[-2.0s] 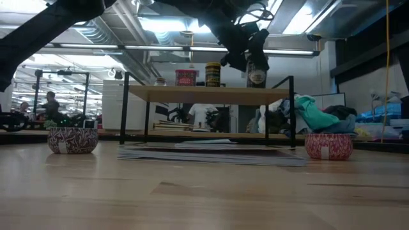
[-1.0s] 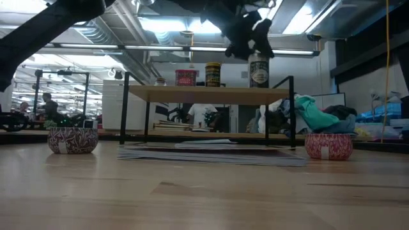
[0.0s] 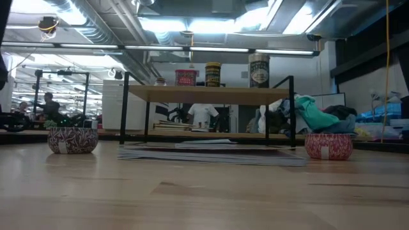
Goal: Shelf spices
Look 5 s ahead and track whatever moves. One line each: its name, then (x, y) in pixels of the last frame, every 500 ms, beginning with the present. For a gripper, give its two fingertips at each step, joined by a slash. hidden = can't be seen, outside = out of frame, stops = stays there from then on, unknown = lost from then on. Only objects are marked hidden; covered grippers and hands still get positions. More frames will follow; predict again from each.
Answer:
robot's left gripper: outside outside (172, 30)/(179, 7) (156, 59)/(159, 40) (152, 55)/(153, 35) (154, 55)/(158, 35) stops
robot's right gripper: outside (252, 26)/(253, 26) (242, 30)/(242, 30) (231, 32)/(231, 32) (252, 51)/(252, 51) (260, 67)/(261, 67) (260, 79)/(260, 79) (257, 81)/(257, 81) (257, 83)/(257, 83) (256, 83)/(257, 83) (221, 43)/(221, 43)

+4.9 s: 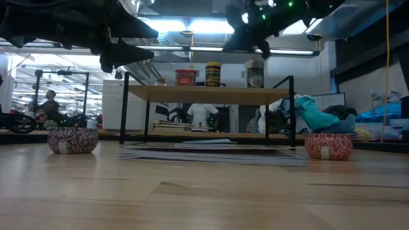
robot's left gripper: (154, 54)/(158, 35) (155, 55)/(159, 37) (155, 58)/(159, 40) (155, 58)/(159, 39) (155, 57)/(159, 39) (155, 57)/(159, 39) (155, 58)/(159, 40) (155, 59)/(158, 41) (154, 59)/(158, 42) (141, 38)/(143, 20) outside
robot's right gripper: (225, 54)/(225, 54) (218, 33)/(218, 33) (206, 49)/(206, 49) (209, 58)/(209, 58) (213, 63)/(213, 63) (215, 64)/(215, 64) (219, 66)/(219, 66) (211, 59)/(212, 59) outside outside outside

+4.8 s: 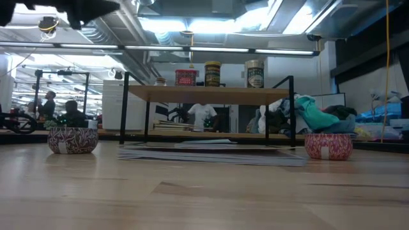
robot's left gripper: (122, 6)/outside (106, 6)/outside (108, 16)/outside (112, 23)/(111, 6) (113, 23)/(111, 5) (112, 25)/(111, 8) (111, 29)/(109, 14) (104, 35)/(102, 22) (102, 51)/(100, 39) (106, 64)/(101, 56) (108, 67)/(104, 60)
robot's right gripper: outside outside outside outside outside outside outside (326, 28)/(326, 28) (319, 46)/(319, 46) (319, 54)/(319, 54) (315, 65)/(315, 65)

